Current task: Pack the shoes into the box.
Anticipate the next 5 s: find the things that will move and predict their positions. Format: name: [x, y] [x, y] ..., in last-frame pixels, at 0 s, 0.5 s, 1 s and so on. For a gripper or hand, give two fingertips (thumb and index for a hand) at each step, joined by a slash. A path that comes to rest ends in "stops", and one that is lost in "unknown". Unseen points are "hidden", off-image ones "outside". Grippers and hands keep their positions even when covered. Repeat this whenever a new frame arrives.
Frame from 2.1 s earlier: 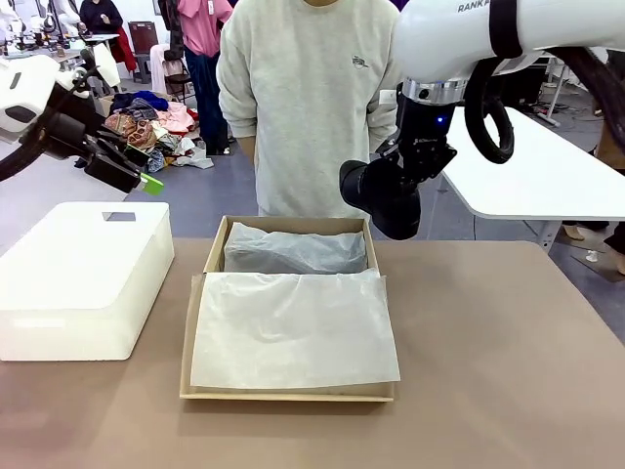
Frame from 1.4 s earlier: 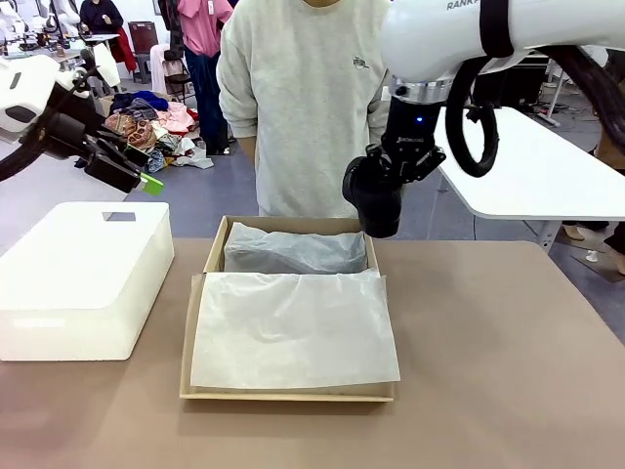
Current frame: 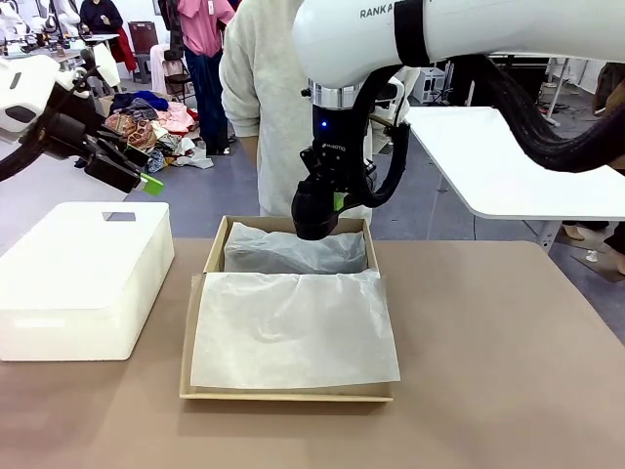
black leather shoe: [327, 200] [320, 203] [300, 211] [291, 220] [291, 224] [284, 234] [286, 244] [288, 252] [289, 264] [290, 276] [290, 276]
robot's right gripper: [337, 208]/[335, 207] [316, 211]/[314, 210] [274, 220]/[273, 219] [264, 230]/[264, 228] [263, 234]/[263, 232] [253, 241]/[254, 240] [254, 252]/[254, 251] [256, 260]/[256, 259] [257, 266]/[257, 264] [252, 266]/[255, 250] [250, 254]/[257, 224]

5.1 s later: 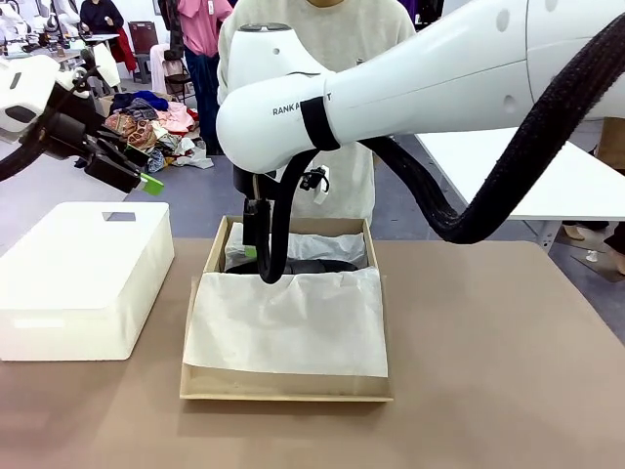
black leather shoe: [290, 276] [290, 276] [290, 276] [290, 276] [290, 276] [290, 274] [289, 273] [293, 252] [291, 267] [291, 270] [290, 272]
hand on the left: outside outside [254, 224]/[247, 233] [256, 210]/[249, 219] [262, 210]/[254, 224] [269, 229]/[261, 244] [275, 253]/[270, 262] [279, 250]/[274, 260] [278, 270]/[270, 278] [275, 272]/[266, 282] [272, 275]/[263, 285]
hand on the right: outside [372, 234]/[376, 241] [372, 234]/[376, 241] [370, 232]/[374, 241] [333, 199]/[338, 211] [309, 176]/[312, 189] [309, 172]/[309, 186] [308, 175]/[308, 189] [308, 179]/[306, 191] [309, 182]/[307, 195] [310, 185]/[309, 199]
robot's right gripper: [250, 255]/[257, 224] [250, 255]/[256, 224] [310, 230]/[287, 204] [401, 220]/[351, 209] [425, 223]/[372, 216] [423, 223]/[370, 216] [458, 204]/[407, 212] [462, 193]/[431, 212] [456, 209]/[433, 226] [455, 206]/[432, 223] [448, 211]/[441, 232]

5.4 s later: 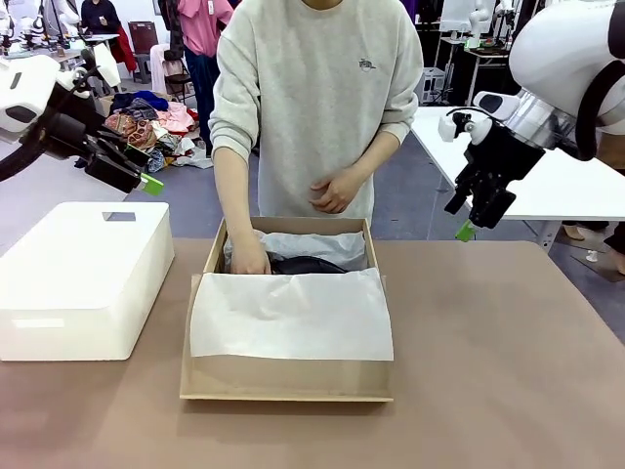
white tissue paper: [291, 316] [291, 316] [291, 317] [292, 295] [293, 274] [294, 257] stops
hand on the left: [270, 278]/[261, 288] [251, 306]/[225, 325] [233, 334]/[189, 362] [247, 296]/[215, 319] [261, 258]/[240, 276] [271, 209]/[262, 223] [266, 147]/[265, 163] [257, 208]/[253, 217] [261, 220]/[255, 229] outside outside
hand on the right: [311, 188]/[311, 202] [319, 189]/[319, 204] [327, 191]/[328, 205] [320, 196]/[328, 217] [313, 201]/[328, 230] [315, 196]/[334, 226] [355, 175]/[362, 184] [385, 229]/[387, 235] [373, 230]/[376, 235] outside outside
robot's right gripper: [451, 213]/[459, 238] [459, 232]/[469, 246] [464, 240]/[464, 241] [464, 241]/[464, 241] [461, 242]/[461, 242] [449, 253]/[449, 253] [446, 264]/[446, 264] [446, 264]/[446, 264] [435, 272]/[435, 272] [413, 291]/[413, 291] [401, 320]/[401, 320]

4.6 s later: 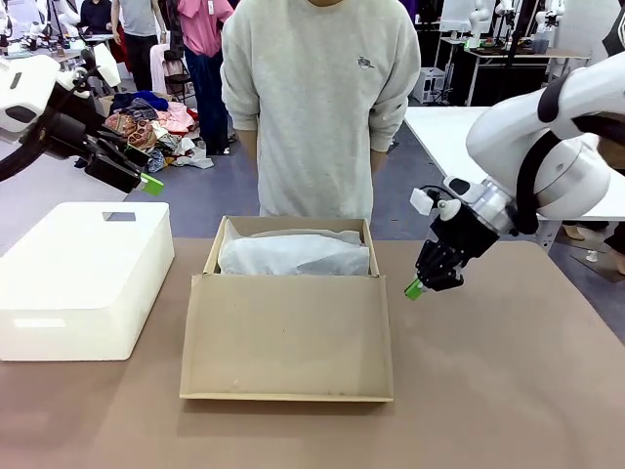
cardboard shoebox with hinged lid: [290, 311] [290, 311] [290, 311] [290, 311] [290, 310] [290, 310] [289, 309] [288, 301] [286, 290] [287, 266] [288, 245]
robot's right gripper: [410, 297]/[410, 297] [400, 322]/[400, 323] [401, 320]/[401, 321] [399, 326]/[399, 326] [392, 335]/[392, 335] [386, 344]/[386, 344] [379, 346]/[379, 347] [373, 338]/[374, 338] [373, 320]/[373, 320] [376, 291]/[376, 292] [377, 260]/[377, 260]

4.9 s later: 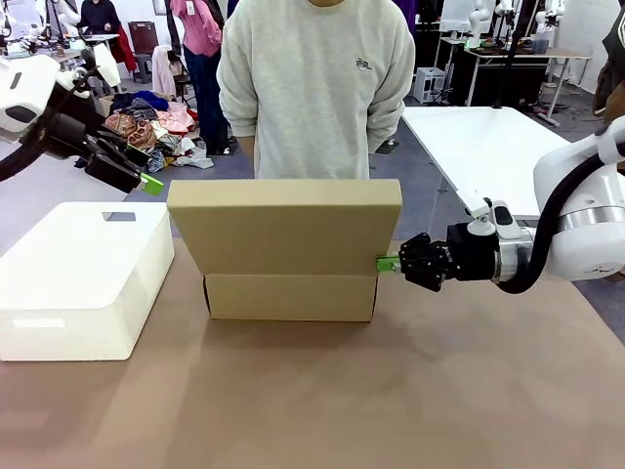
cardboard shoebox with hinged lid: [287, 247] [289, 236] [290, 257] [291, 266] stops
robot's left gripper: [159, 193]/[145, 170] [159, 193]/[145, 170] [159, 193]/[145, 170] [159, 193]/[145, 169] [159, 193]/[145, 169] [159, 193]/[145, 170] [159, 193]/[145, 170] [167, 202]/[154, 185] [187, 197]/[181, 192] [189, 195]/[188, 195] [189, 194]/[189, 194]
robot's right gripper: [377, 264]/[377, 265] [374, 245]/[374, 246] [370, 235]/[369, 235] [370, 235]/[370, 235] [370, 235]/[370, 235] [375, 226]/[374, 227] [387, 216]/[382, 225] [409, 214]/[396, 232] [423, 218]/[405, 241] stops

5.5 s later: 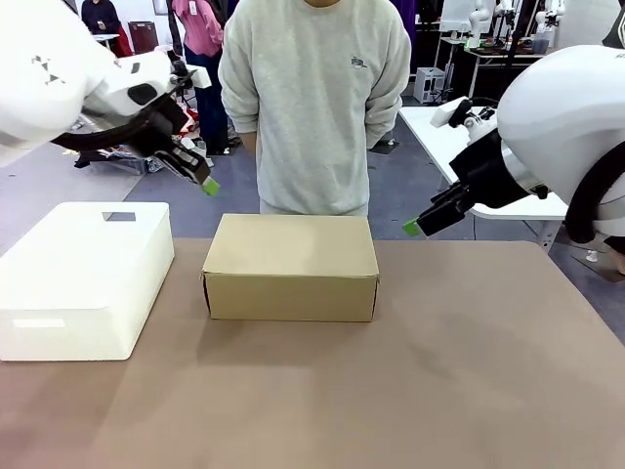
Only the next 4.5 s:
robot's left gripper: [211, 199]/[211, 199] [245, 201]/[245, 201] [262, 214]/[261, 214] [272, 214]/[272, 214] [273, 215]/[273, 215] [275, 233]/[275, 233] [281, 245]/[281, 245] [280, 243]/[280, 243] [273, 222]/[272, 221] [274, 223]/[274, 223]
robot's right gripper: [435, 207]/[408, 230] [450, 193]/[418, 219] [459, 184]/[426, 211] [455, 158]/[417, 179] stops

